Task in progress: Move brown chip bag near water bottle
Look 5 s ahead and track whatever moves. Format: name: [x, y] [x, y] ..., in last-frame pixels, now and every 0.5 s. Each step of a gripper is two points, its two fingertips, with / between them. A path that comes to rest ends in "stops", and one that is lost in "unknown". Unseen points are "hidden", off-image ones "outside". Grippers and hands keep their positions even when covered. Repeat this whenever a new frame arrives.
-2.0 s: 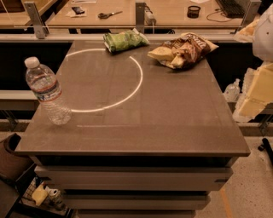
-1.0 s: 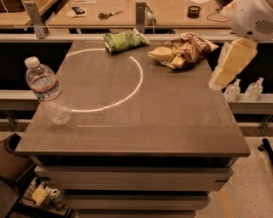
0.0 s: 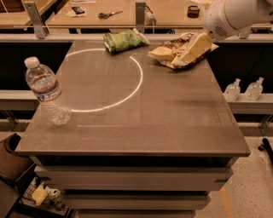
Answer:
brown chip bag: [183, 51] [183, 51] [183, 51] [183, 51] [183, 51] [182, 50] [181, 49] [179, 49] [176, 49] stops
robot gripper with yellow fingers: [180, 62]/[200, 6] [177, 63]/[202, 11] [186, 57]/[212, 18] [179, 62]/[207, 22] [170, 72]/[194, 36] [164, 75]/[188, 39] [162, 73]/[184, 39] [162, 73]/[181, 42] [162, 70]/[176, 47] [163, 66]/[172, 50] [166, 61]/[173, 49]

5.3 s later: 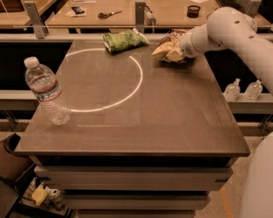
brown chip bag: [176, 47] [176, 43] [177, 39] [181, 37] [183, 34] [182, 39] [179, 48] [173, 61] [165, 78] [152, 86] [138, 93]
robot gripper with yellow fingers: [168, 57]/[173, 48] [168, 49]/[173, 40] [170, 43]/[176, 34] [174, 40]/[180, 30] [175, 39]/[181, 28] [175, 43]/[181, 32] [171, 53]/[178, 38] [167, 68]/[175, 47] [160, 86]/[169, 64] [147, 94]/[155, 74] [135, 100]/[141, 81]

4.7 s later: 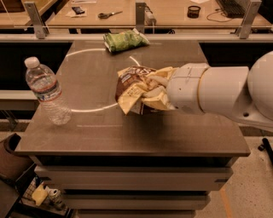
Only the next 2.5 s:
brown chip bag: [148, 89] [134, 96] [117, 103] [116, 102] [114, 101] [112, 114]
robot gripper with yellow fingers: [143, 97]/[150, 77] [130, 102]/[136, 83] [114, 109]/[119, 90] [113, 109]/[118, 89] [111, 107]/[115, 87] [102, 132]/[126, 66]

